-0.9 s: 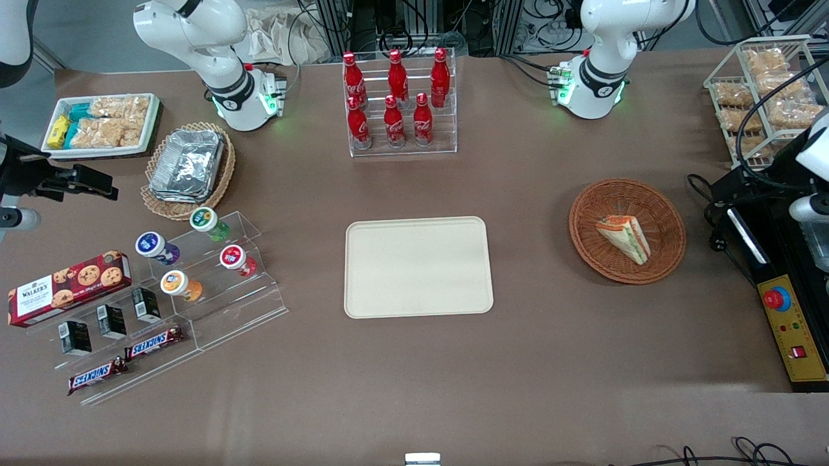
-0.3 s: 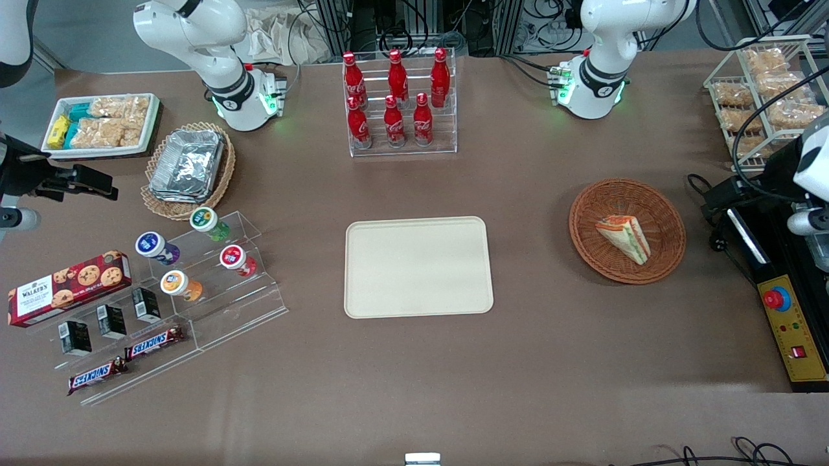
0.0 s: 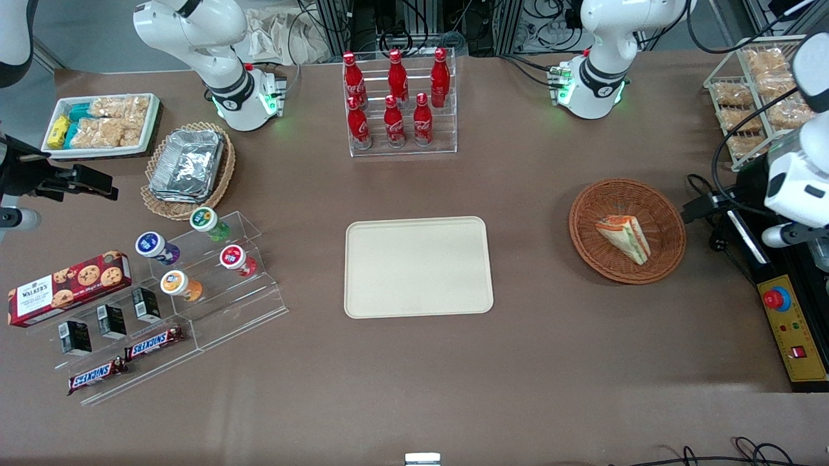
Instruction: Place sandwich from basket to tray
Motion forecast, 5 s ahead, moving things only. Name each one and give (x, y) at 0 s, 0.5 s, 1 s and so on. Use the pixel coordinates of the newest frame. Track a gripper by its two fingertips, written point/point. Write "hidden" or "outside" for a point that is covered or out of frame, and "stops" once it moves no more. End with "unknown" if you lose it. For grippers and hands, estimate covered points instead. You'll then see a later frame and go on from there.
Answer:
wrapped triangular sandwich: (626, 238) (626, 238) (626, 238) (626, 238) (626, 240) (636, 241) (673, 228) (691, 213) (635, 205) (545, 216) (483, 249)
gripper: (686, 220)/(730, 207) (642, 226)/(672, 203) (626, 235)/(647, 209) (611, 241)/(630, 217) (614, 239)/(623, 228) (624, 240)/(631, 233) (663, 219)/(670, 214) (700, 198)/(709, 195) (629, 187)/(638, 186) (523, 190)/(533, 189) (472, 226)/(480, 226)

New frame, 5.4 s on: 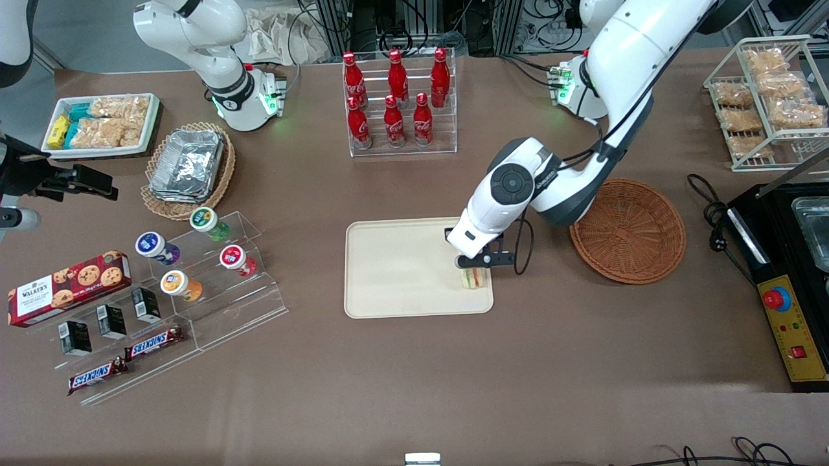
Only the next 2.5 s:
gripper: (462, 244)/(469, 243) (462, 251)/(469, 250) (452, 261)/(481, 256) (492, 264)/(532, 252) (578, 257)/(624, 247) (670, 234)/(723, 234)

